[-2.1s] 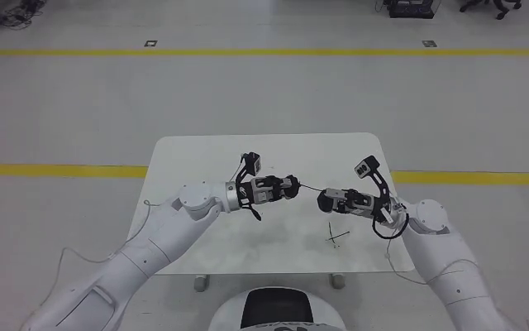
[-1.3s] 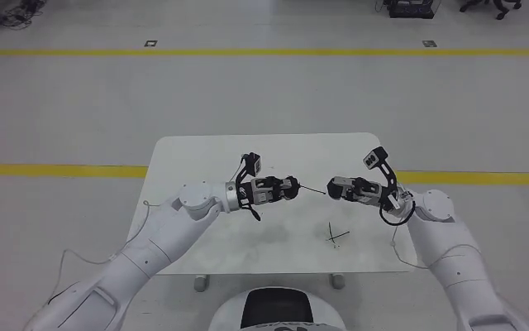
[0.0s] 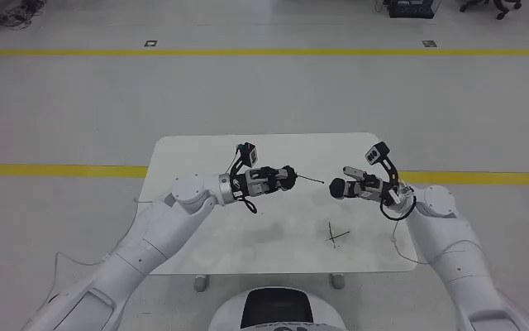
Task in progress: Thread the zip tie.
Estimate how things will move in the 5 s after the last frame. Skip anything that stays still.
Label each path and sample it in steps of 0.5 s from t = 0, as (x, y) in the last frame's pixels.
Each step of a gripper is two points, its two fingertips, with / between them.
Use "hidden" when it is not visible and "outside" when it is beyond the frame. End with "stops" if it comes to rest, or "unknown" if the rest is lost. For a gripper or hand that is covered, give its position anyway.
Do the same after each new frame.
black zip tie: (304, 177) (304, 177) (304, 178) (304, 180) (305, 182) (305, 184) (305, 184) (305, 184) (305, 187) (304, 189) (301, 193)
robot's left gripper: (295, 174)/(295, 174) (295, 174)/(295, 174) (296, 175)/(296, 175) (298, 179)/(298, 179) (299, 181)/(299, 181) (298, 181)/(298, 180) (298, 181)/(298, 180) (298, 181)/(298, 180) (290, 193)/(295, 166) (296, 201)/(304, 172) (298, 205)/(305, 174)
robot's right gripper: (346, 169)/(330, 188) (345, 174)/(330, 193) (340, 177)/(326, 194) (339, 180)/(324, 194) (329, 184)/(322, 192) (325, 185)/(322, 189) (324, 186)/(322, 187) (323, 185)/(323, 186) (324, 186)/(324, 186) (320, 188)/(320, 189) (317, 191)/(317, 191)

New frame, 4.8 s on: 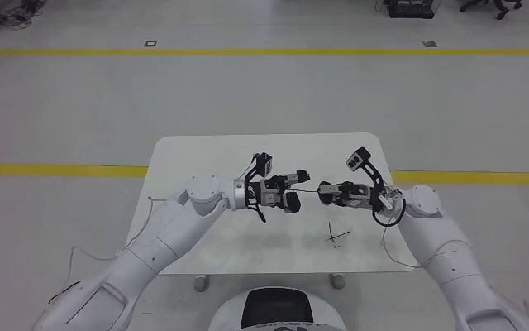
black zip tie: (302, 191) (299, 195) (298, 196) (297, 196) (296, 196) (295, 195) (294, 195) (293, 194) (291, 194) (284, 189) (276, 185)
robot's left gripper: (298, 204)/(306, 174) (300, 207)/(306, 177) (306, 203)/(311, 184) (310, 198)/(311, 193) (309, 199)/(310, 196) (309, 198)/(310, 196) (308, 196)/(308, 195) (308, 195)/(308, 195) (305, 192)/(305, 192) (300, 186)/(300, 186) (283, 177)/(283, 176)
robot's right gripper: (318, 190)/(317, 190) (315, 194)/(314, 194) (314, 195)/(314, 195) (313, 196)/(312, 196) (312, 195)/(312, 195) (311, 197)/(311, 197) (310, 198)/(310, 198) (309, 198)/(309, 199) (320, 184)/(312, 200) (328, 179)/(315, 203) (327, 176)/(318, 199)

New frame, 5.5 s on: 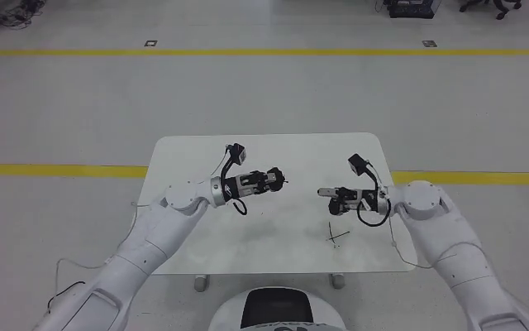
robot's right gripper: (318, 191)/(331, 207) (313, 194)/(344, 206) (315, 206)/(349, 214) (317, 220)/(355, 223) (328, 219)/(367, 222) (329, 229)/(369, 232) (334, 232)/(352, 233) (337, 230)/(347, 230) (342, 227)/(343, 227) (330, 226)/(352, 227) (322, 234)/(346, 234)

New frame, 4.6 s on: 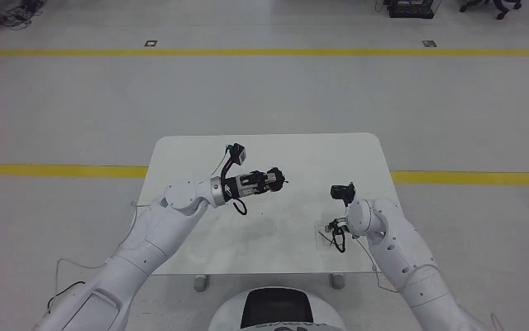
robot's right gripper: (325, 229)/(354, 229) (322, 234)/(343, 234) (323, 233)/(343, 233) (327, 233)/(347, 233) (329, 234)/(347, 235) (333, 235)/(337, 235) (333, 234)/(339, 234) (330, 234)/(339, 234) (335, 234)/(335, 234) (336, 233)/(337, 233) (335, 228)/(336, 228)

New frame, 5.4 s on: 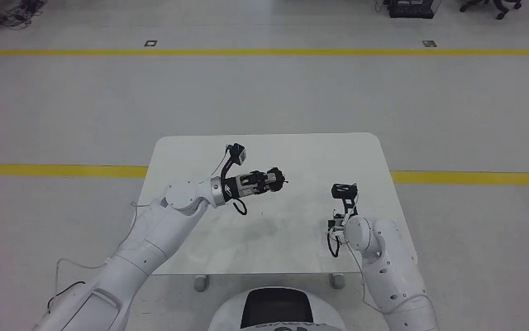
black zip tie: (269, 180) (269, 180) (269, 180) (269, 180) (273, 187) (277, 193) (282, 199) (287, 201) (292, 204) stops
black zip tie: (333, 223) (334, 216) (335, 210) (334, 208) (336, 198) (337, 188) (338, 181) (336, 183) (334, 186) (330, 187) (325, 190)
robot's left gripper: (283, 177)/(283, 176) (283, 177)/(283, 176) (283, 177)/(283, 176) (283, 177)/(283, 176) (283, 177)/(283, 176) (283, 177)/(283, 176) (300, 203)/(300, 203) (309, 208)/(309, 207) (305, 202)/(305, 202) (305, 200)/(305, 200) (306, 197)/(307, 197)
robot's right gripper: (334, 221)/(334, 221) (334, 216)/(335, 216) (336, 209)/(336, 209) (334, 206)/(334, 206) (332, 191)/(333, 191) (331, 187)/(331, 187) (338, 178)/(338, 178) (332, 181)/(333, 181) (334, 183)/(335, 183) (331, 185)/(331, 185) (324, 188)/(324, 187)

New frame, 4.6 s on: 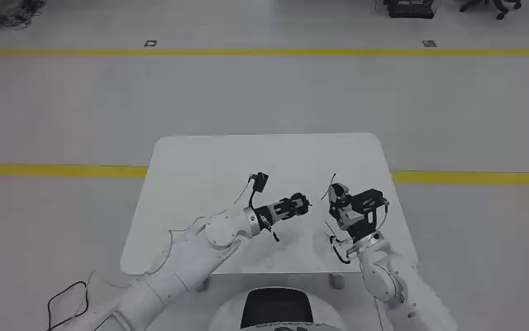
black zip tie: (329, 187) (324, 190) (322, 190) stops
robot's right gripper: (329, 185)/(329, 185) (324, 188)/(324, 188) (322, 188)/(323, 188) (319, 187)/(319, 187) stops

